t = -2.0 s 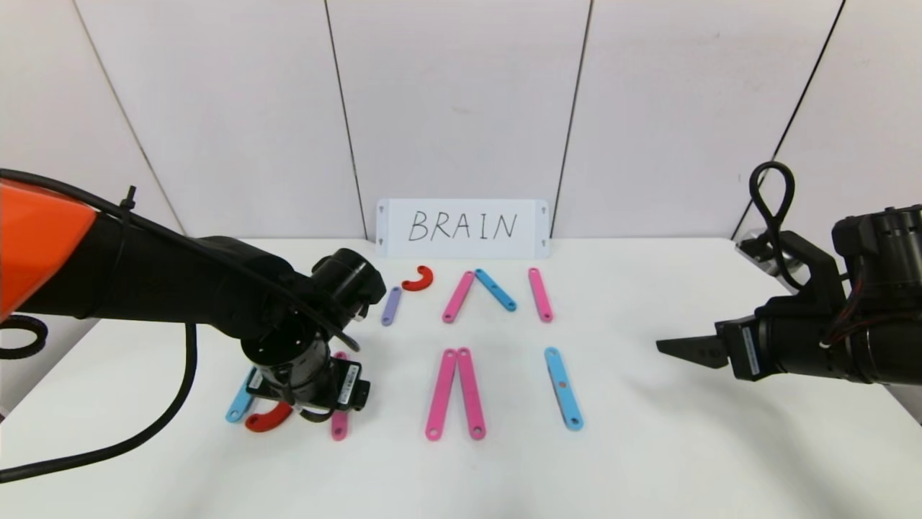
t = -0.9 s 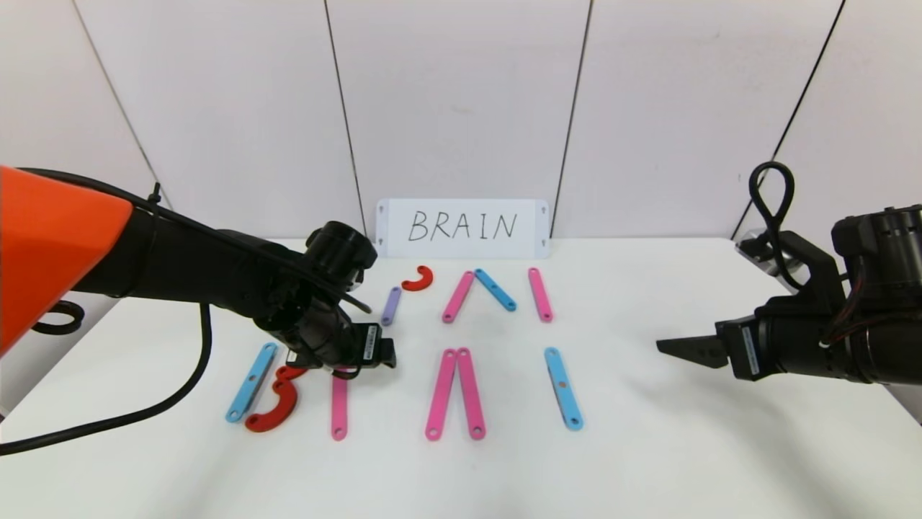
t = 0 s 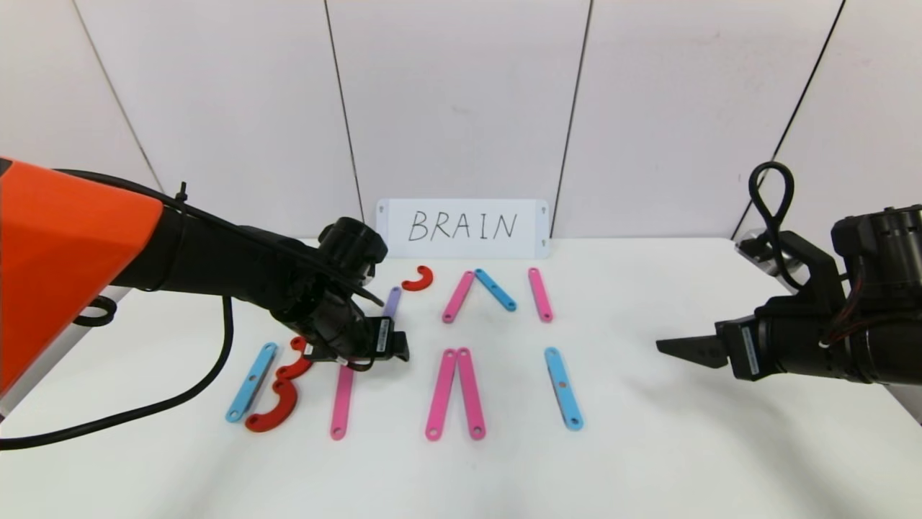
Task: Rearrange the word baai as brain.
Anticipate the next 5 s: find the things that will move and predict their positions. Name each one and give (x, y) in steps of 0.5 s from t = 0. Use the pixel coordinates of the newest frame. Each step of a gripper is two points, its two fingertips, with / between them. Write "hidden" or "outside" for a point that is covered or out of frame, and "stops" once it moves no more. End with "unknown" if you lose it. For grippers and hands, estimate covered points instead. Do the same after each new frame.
red curved piece: (419, 280) (419, 280) (419, 280) (419, 280) (419, 280) hidden hidden hidden hidden (408, 276) (399, 286)
robot's left gripper: (338, 355)/(401, 355) (345, 354)/(406, 354) (347, 353)/(409, 353) (358, 313)/(418, 312) (374, 267)/(426, 277) (389, 264)/(436, 278) (392, 271)/(438, 284) (401, 276)/(428, 283) (412, 278)/(419, 280) (410, 263)/(417, 265) (402, 269)/(411, 269)

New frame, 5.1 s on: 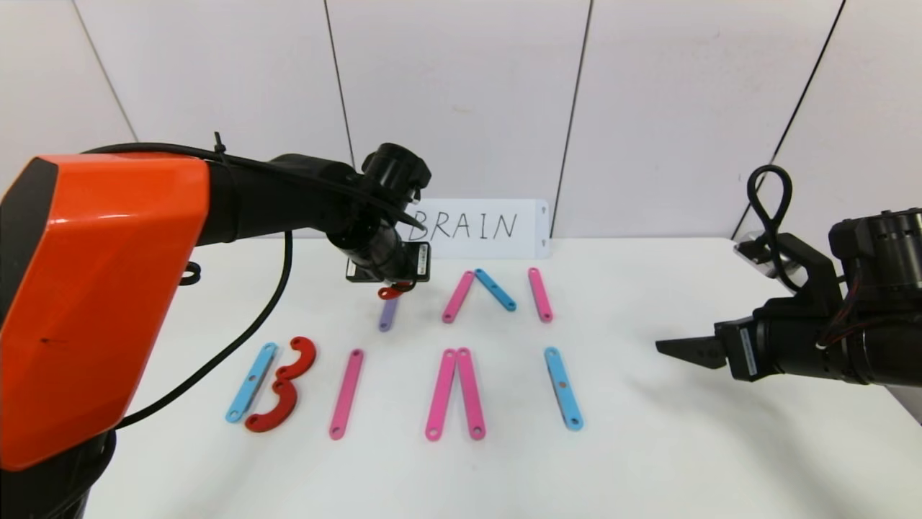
red curved piece: (398, 287) (387, 335) (383, 363) (385, 378) (386, 378) (384, 376) (380, 372) (383, 369) stops
robot's left gripper: (400, 274)/(409, 274) (383, 322)/(393, 320) (384, 348)/(394, 346) (385, 364)/(395, 362) (390, 365)/(400, 365) (388, 363)/(399, 364) (385, 361)/(394, 361) (387, 358)/(397, 358) (378, 355)/(407, 356) (367, 345)/(430, 346) (360, 326)/(423, 331)

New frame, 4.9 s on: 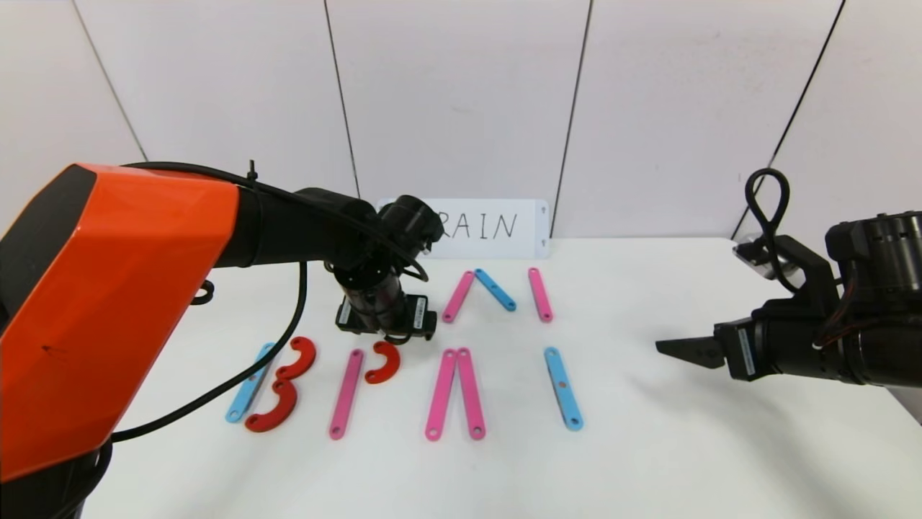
purple strip: hidden (389, 310) (389, 310) (387, 310) (386, 313) (383, 326) (381, 360) (380, 386) (378, 400) (377, 411) (377, 413)
robot's left gripper: (362, 330)/(424, 336) (355, 309)/(413, 312) (359, 309)/(414, 312) (378, 308)/(400, 309) (384, 310)/(392, 310) (378, 311)/(387, 311) (370, 355)/(380, 352) (373, 390)/(383, 388) (369, 401)/(380, 398) stops

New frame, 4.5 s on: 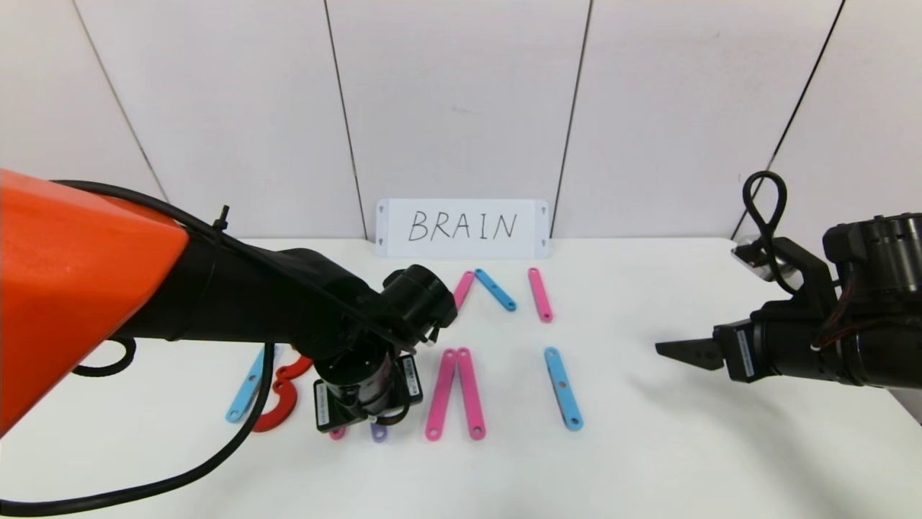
purple strip: (377, 411) (377, 413) (376, 415) (363, 422) (355, 427) stops
robot's left gripper: (370, 406)/(380, 403) (370, 408)/(380, 404) (367, 409)/(378, 405) (348, 414)/(399, 398) (341, 415)/(413, 392) (343, 416)/(415, 393) (341, 421)/(415, 398) (342, 427)/(417, 403) (335, 427)/(410, 403) (334, 436)/(410, 411) (346, 436)/(421, 410)

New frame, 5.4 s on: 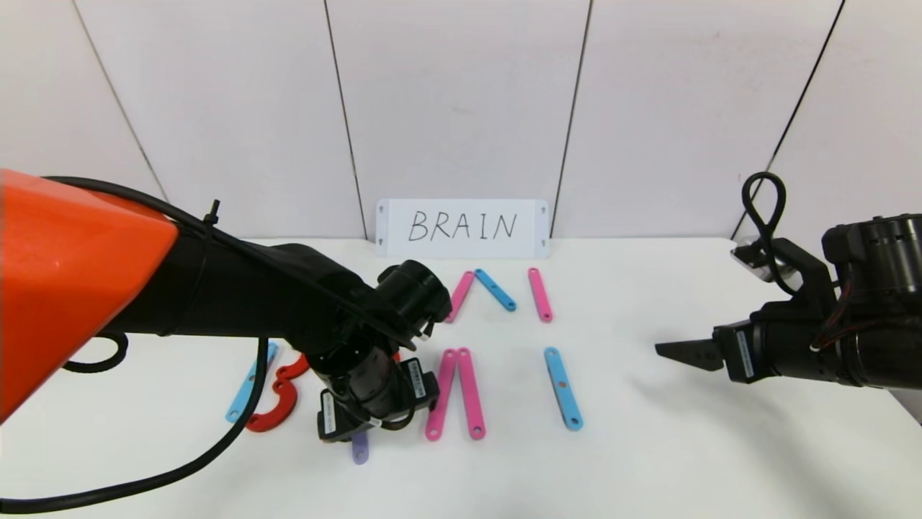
robot's left gripper: (350, 430)/(424, 404) (346, 431)/(419, 404) (357, 418)/(428, 392) (360, 413)/(430, 388) (346, 392)/(418, 369) (310, 390)/(381, 370) (320, 385)/(385, 365) (331, 380)/(394, 359) (341, 381)/(403, 361) (338, 371)/(402, 352) (313, 317)/(377, 311)
robot's right gripper: (666, 345)/(721, 332) (666, 345)/(721, 332) (666, 345)/(721, 332) (666, 345)/(721, 332) (666, 346)/(721, 332) (665, 346)/(720, 333) (665, 347)/(720, 333) (665, 347)/(720, 333) (665, 347)/(720, 333) (663, 349)/(718, 334) (635, 307)/(693, 291)

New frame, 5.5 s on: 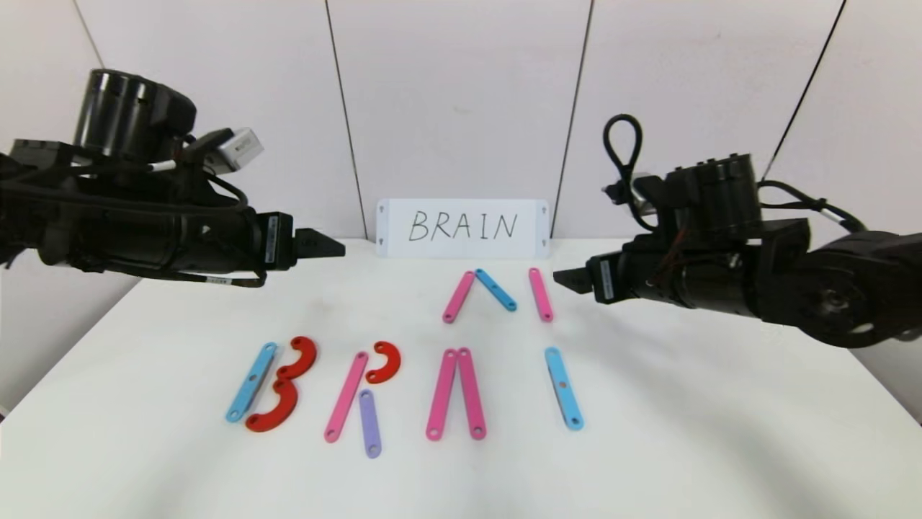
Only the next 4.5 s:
short pink strip: (458, 296) (458, 296) (458, 296) (458, 296) hidden hidden (452, 294) (471, 281) (523, 289) (571, 320)
robot's left gripper: (273, 254)/(337, 250) (266, 236)/(330, 237) (266, 235)/(330, 237) (269, 237)/(333, 239) (272, 240)/(336, 242) (277, 243)/(340, 246) (279, 244)/(342, 248) (275, 240)/(339, 242) stops
robot's right gripper: (563, 273)/(623, 260) (489, 267)/(546, 255) (450, 274)/(506, 265) (438, 292)/(491, 283) (434, 298)/(485, 290) (443, 297)/(476, 292) (455, 295)/(463, 294) (470, 282)/(478, 281) (526, 283)/(535, 282) (573, 325)/(583, 324)

